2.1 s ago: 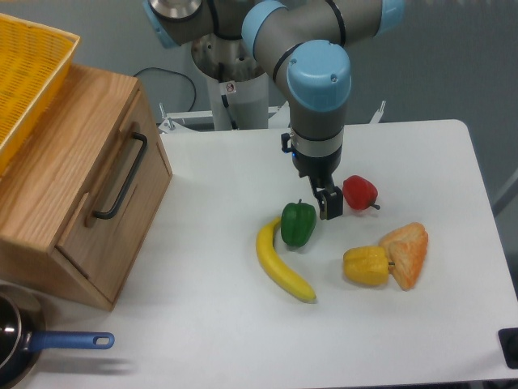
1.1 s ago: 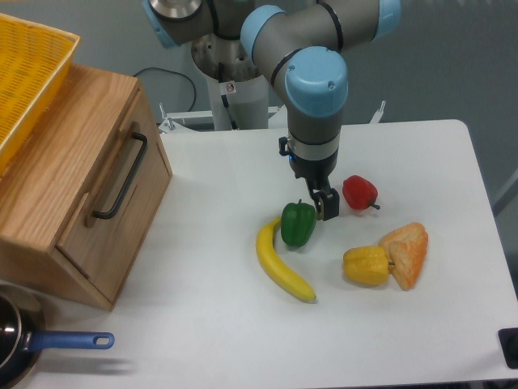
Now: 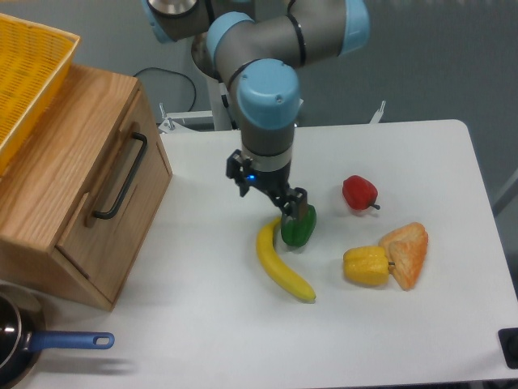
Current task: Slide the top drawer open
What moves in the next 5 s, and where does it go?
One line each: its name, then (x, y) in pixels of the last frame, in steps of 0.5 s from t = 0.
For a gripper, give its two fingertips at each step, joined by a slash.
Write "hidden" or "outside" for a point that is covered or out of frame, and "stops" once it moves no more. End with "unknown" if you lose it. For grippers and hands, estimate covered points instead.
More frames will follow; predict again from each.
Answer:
wooden drawer with black handle: (50, 170) (50, 170) (50, 170) (50, 170) (50, 170) (50, 170) (50, 170) (50, 170) (51, 170) (55, 172) (62, 173)
gripper: (287, 219)/(248, 194) (245, 216)/(203, 193) (220, 201)/(177, 178) (199, 197)/(154, 174) (184, 196)/(139, 173) (174, 195)/(128, 171) (172, 195)/(126, 171) (170, 196)/(125, 172) (170, 197)/(125, 173) (177, 199)/(133, 177) (182, 201)/(137, 178)

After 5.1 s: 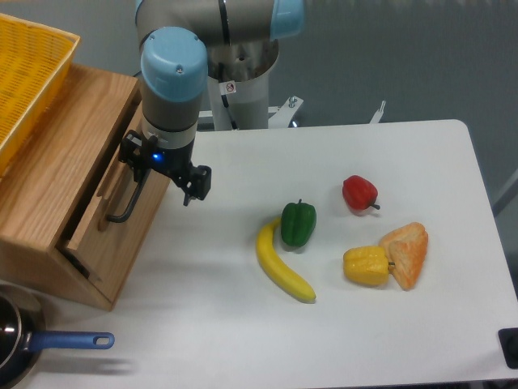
wooden drawer with black handle: (62, 173) (74, 177) (88, 181) (105, 186) (120, 190) (133, 194) (140, 195) (148, 197) (150, 198) stops
gripper: (184, 201)/(139, 179) (199, 202)/(153, 181) (211, 206)/(164, 186) (232, 208)/(186, 188) (248, 210)/(202, 190) (263, 210)/(217, 190) (269, 211)/(224, 190) (279, 210)/(234, 189) (282, 210)/(237, 189) (284, 205)/(238, 184) (292, 200)/(246, 178)

